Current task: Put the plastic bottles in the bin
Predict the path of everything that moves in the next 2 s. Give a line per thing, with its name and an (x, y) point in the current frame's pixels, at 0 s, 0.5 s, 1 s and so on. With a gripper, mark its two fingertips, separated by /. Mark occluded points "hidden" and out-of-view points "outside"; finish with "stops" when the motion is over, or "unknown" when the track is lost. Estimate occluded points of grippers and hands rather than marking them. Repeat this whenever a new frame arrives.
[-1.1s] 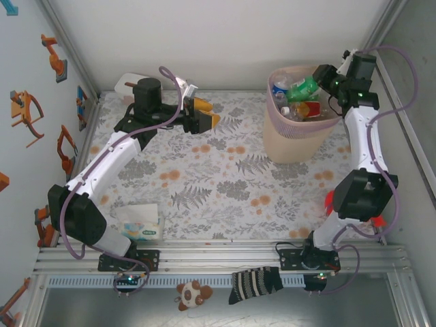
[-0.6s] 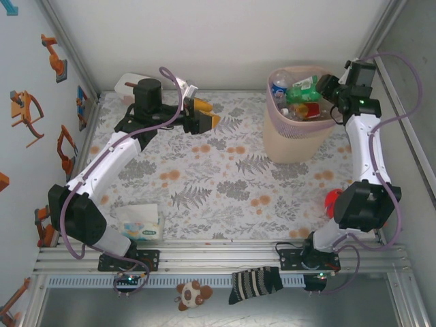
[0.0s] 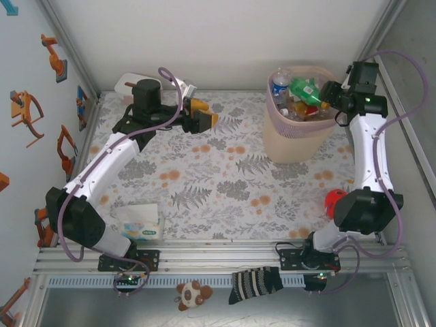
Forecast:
robot's left gripper: (209, 108)/(217, 119) (197, 110)/(208, 119) (172, 115)/(191, 121) (143, 142)/(168, 145) (122, 152)/(146, 152)
robot's right gripper: (326, 92)/(340, 99) (324, 99)/(329, 102) (328, 108)/(337, 112) (307, 152)/(330, 161) (298, 159)/(320, 164)

